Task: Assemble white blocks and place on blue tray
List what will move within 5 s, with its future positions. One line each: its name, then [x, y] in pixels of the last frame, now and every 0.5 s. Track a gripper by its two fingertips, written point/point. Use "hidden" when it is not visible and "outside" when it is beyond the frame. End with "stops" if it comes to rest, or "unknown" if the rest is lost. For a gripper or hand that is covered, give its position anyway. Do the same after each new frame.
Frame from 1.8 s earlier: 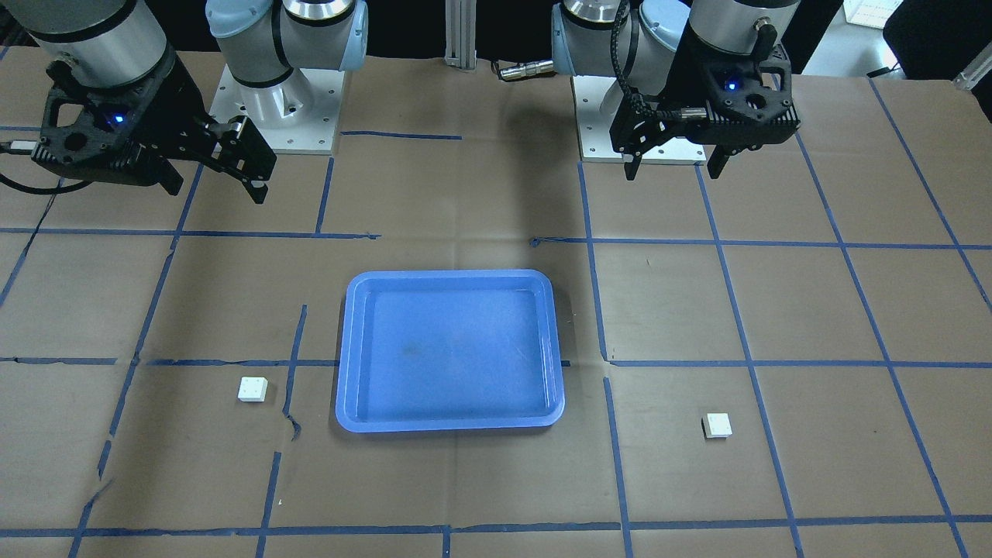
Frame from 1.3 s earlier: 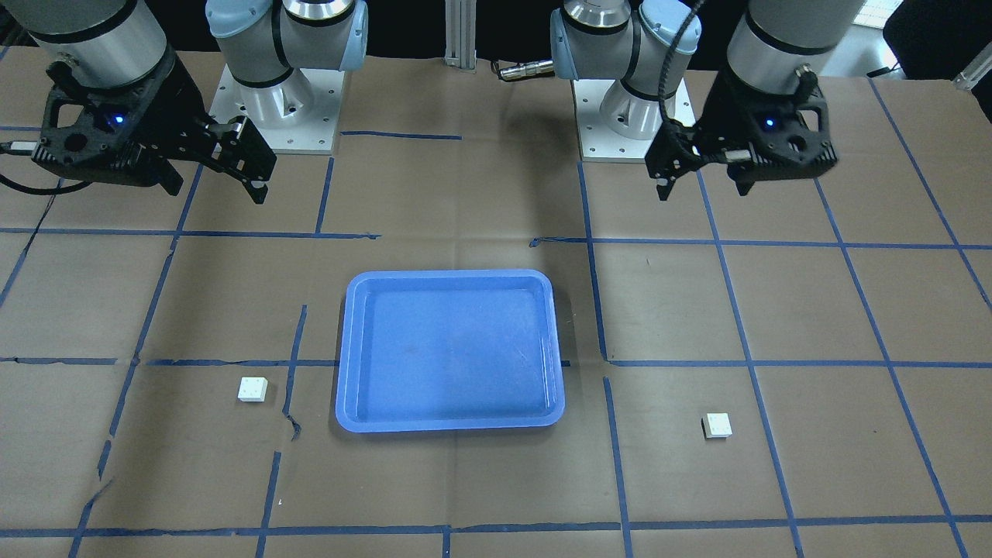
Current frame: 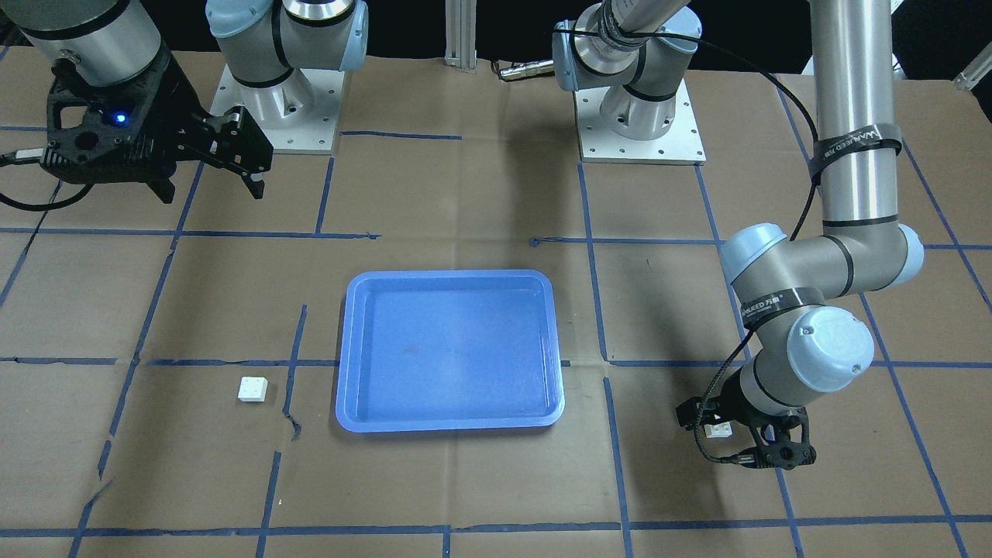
small white block: [716, 425] [716, 425] [716, 425] [655, 404] [563, 374] [497, 351] [482, 344] [466, 336] [456, 332] stops
robot's left gripper: [743, 420]/[689, 424] [731, 425]/[696, 428] [724, 423]/[703, 423] [647, 395]/[626, 384] [554, 367]/[544, 347] [482, 354]/[481, 333] [461, 339]/[464, 321] [453, 342]/[456, 317] [458, 339]/[459, 293] [518, 241]/[509, 189] [597, 176]/[557, 127]
robot's right gripper: [257, 194]/[174, 198] [233, 197]/[149, 215] [195, 205]/[118, 249] [153, 241]/[104, 308] [152, 302]/[130, 372] [191, 337]/[180, 403] [232, 346]/[222, 406] [248, 353]/[239, 410] [256, 354]/[249, 409] [256, 366]/[249, 410] [250, 386]/[246, 407]

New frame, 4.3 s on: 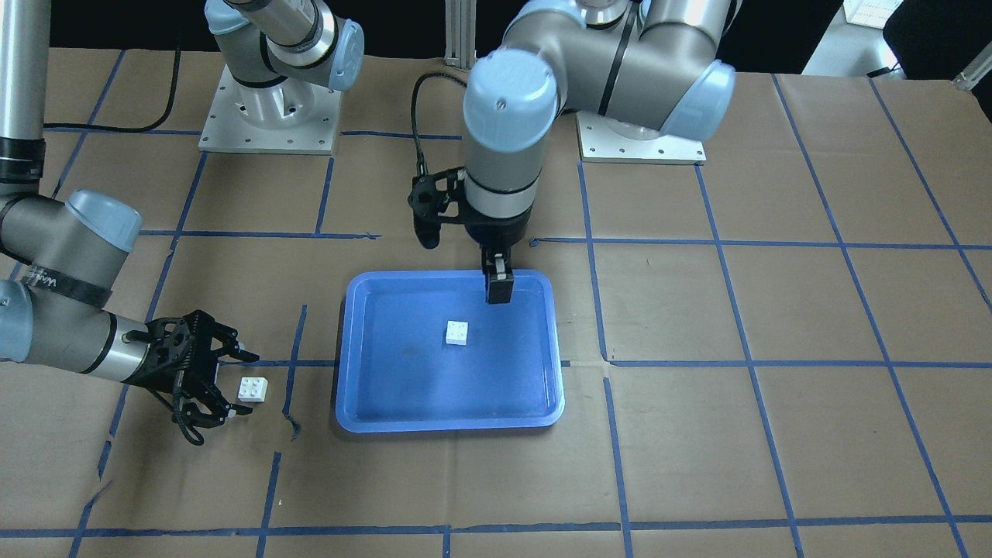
small white block: [253, 389] [258, 386] [272, 373] [287, 359] [334, 340] [389, 332] [425, 331] [429, 332] stops
robot's left gripper: [498, 287]/[491, 237] [565, 176]/[540, 126] [668, 182]/[599, 149] [723, 164]/[645, 157] [745, 163]/[667, 159] stops
robot's right gripper: [256, 361]/[248, 411] [253, 381]/[248, 407] [237, 392]/[232, 414] [261, 364]/[255, 387] [347, 324]/[341, 346] [408, 320]/[403, 339] [430, 320]/[427, 338] stops

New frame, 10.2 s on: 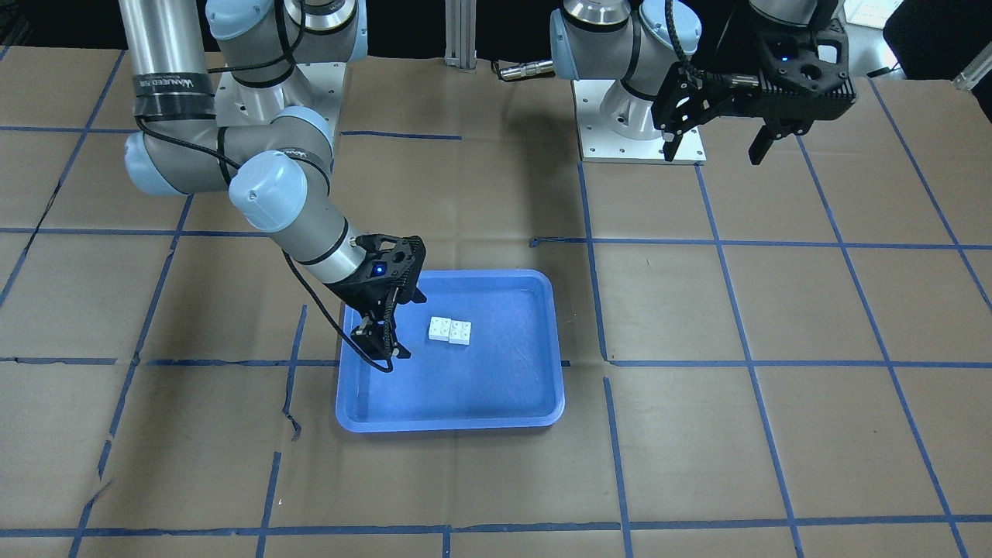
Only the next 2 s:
robot's right gripper: [423, 304]/[407, 355] [367, 277]/[333, 332] [286, 253]/[213, 289] [257, 198]/[173, 198] [261, 185]/[180, 179]

